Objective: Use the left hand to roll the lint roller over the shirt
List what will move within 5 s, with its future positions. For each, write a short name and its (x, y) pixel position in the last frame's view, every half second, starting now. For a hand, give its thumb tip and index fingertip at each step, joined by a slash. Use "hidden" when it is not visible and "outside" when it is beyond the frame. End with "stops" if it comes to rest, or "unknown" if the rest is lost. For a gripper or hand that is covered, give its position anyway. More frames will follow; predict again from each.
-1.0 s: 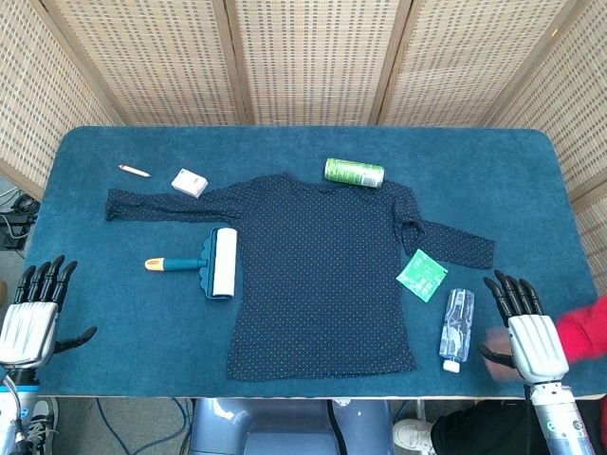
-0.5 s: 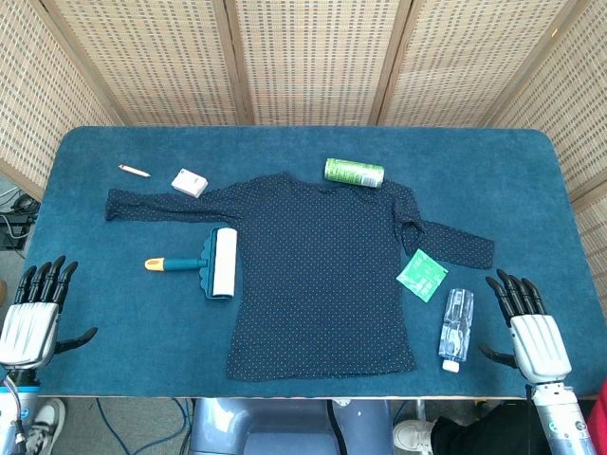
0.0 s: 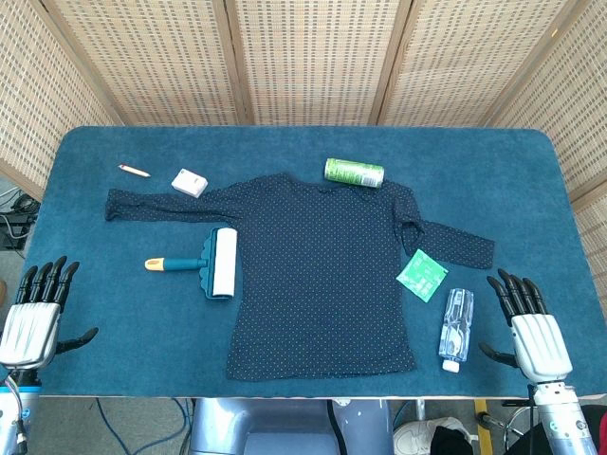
teal lint roller with white roll: (206, 264) (206, 264) (206, 264) (206, 264) (206, 264) (206, 264) (206, 264) (207, 262) (219, 254) (238, 244) (252, 246)
left robot hand: (98, 328)/(79, 263) (102, 324)/(82, 258) (120, 297)/(114, 247) (138, 272)/(135, 243) (157, 269)/(156, 249) (166, 270)/(166, 252) (170, 270)/(169, 256) (170, 269)/(169, 256) (180, 259)/(178, 247) (198, 249)/(197, 238) (213, 252)/(212, 240)
right robot hand: (479, 344)/(487, 277) (481, 343)/(489, 277) (484, 342)/(492, 275) (484, 341)/(491, 275) (484, 340)/(491, 274) (484, 340)/(491, 274) (483, 340)/(491, 275) (482, 340)/(490, 275) (484, 340)/(492, 274) (488, 338)/(497, 272) (490, 337)/(500, 272)

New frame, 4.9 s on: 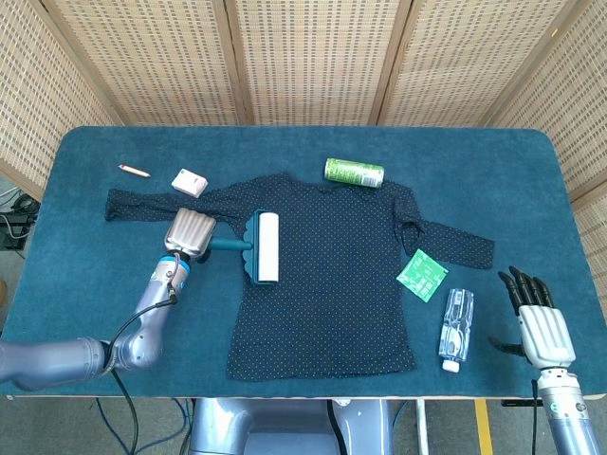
teal lint roller with white roll: (249, 246) (266, 247) (310, 250) (304, 256) (263, 254) (283, 252) (308, 250) (276, 251) (228, 247) (206, 250) (202, 253)
left robot hand: (209, 251)/(208, 240) (229, 256)/(230, 243) (276, 260)/(278, 246) (271, 264)/(272, 250) (225, 261)/(227, 247) (244, 263)/(246, 248) (272, 263)/(274, 248) (238, 259)/(240, 245) (188, 259)/(189, 244) (165, 263)/(167, 240) (157, 270)/(162, 210)
right robot hand: (489, 337)/(499, 272) (492, 337)/(504, 271) (494, 335)/(507, 270) (494, 336)/(506, 270) (488, 339)/(498, 274) (488, 339)/(499, 274) (491, 339)/(502, 273) (486, 342)/(493, 275) (479, 346)/(484, 279) stops

